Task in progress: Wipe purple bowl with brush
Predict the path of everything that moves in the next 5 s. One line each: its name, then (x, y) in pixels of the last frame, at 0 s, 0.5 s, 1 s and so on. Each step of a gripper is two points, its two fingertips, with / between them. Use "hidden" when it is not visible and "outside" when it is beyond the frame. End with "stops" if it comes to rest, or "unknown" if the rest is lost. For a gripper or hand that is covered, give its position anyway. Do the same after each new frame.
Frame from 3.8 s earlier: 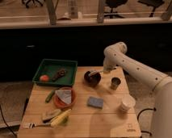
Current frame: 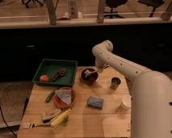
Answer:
long-handled white brush: (96, 71) (95, 71) (95, 71) (98, 72) (100, 71) (95, 68) (97, 72) (102, 71) (98, 69) (96, 69) (99, 71)
robot's right gripper: (99, 73)/(99, 71) (99, 73)/(99, 71) (98, 73)/(98, 71) (103, 74)/(102, 72) (105, 72)/(105, 71) (99, 70)/(99, 69) (100, 74)/(100, 72) (106, 73)/(106, 72) (104, 70)/(104, 68) (98, 70)/(98, 68) (102, 74)/(101, 73)

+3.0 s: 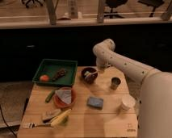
long-handled white brush: (97, 72) (102, 71) (98, 69) (96, 69) (99, 71) (100, 71) (96, 69) (96, 70) (100, 71) (101, 69) (96, 68)
robot's right gripper: (100, 74)/(100, 72) (106, 73)/(106, 72) (104, 70)/(104, 68) (98, 70)/(98, 68) (102, 74)/(101, 73) (107, 72)/(107, 70) (102, 69)/(101, 68) (99, 72)/(98, 70) (106, 73)/(105, 72) (105, 70)/(105, 69) (100, 70)/(100, 69)

